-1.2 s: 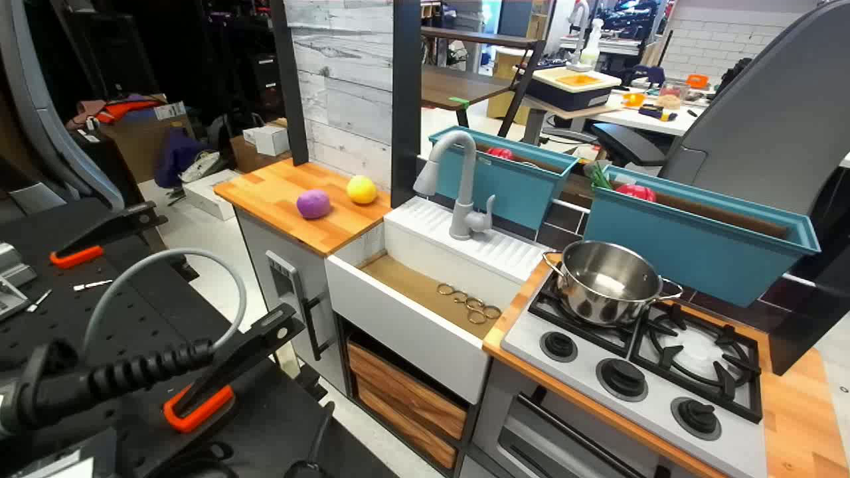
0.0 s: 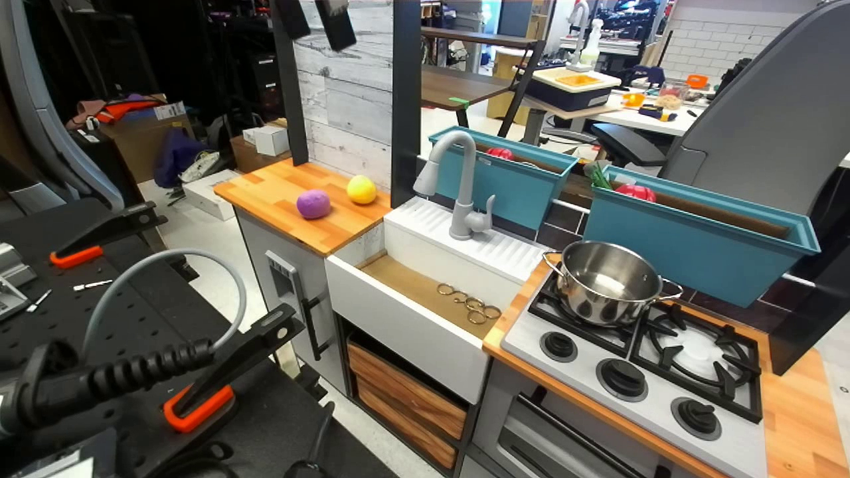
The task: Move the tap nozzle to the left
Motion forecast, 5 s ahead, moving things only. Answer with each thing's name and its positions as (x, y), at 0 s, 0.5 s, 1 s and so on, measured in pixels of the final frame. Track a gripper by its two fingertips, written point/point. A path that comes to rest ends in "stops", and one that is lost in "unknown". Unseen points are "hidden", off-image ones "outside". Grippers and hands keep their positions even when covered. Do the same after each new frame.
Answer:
gripper: (344, 46)/(303, 38) (388, 81)/(351, 80) (380, 148)/(363, 129) (402, 183)/(390, 158) (417, 201)/(400, 181) (427, 174)/(406, 159) (435, 188)/(417, 175) (434, 198)/(426, 191) (428, 197)/(423, 190) (422, 194)/(420, 185) (416, 190)/(420, 180)

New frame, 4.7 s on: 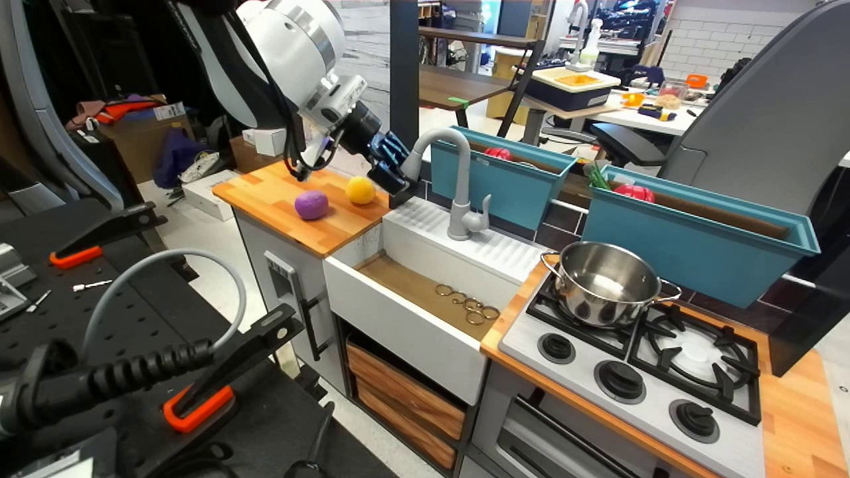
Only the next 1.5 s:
gripper: (418, 192)/(419, 183) (416, 189)/(421, 178) (402, 180)/(410, 165) (321, 135)/(332, 108)

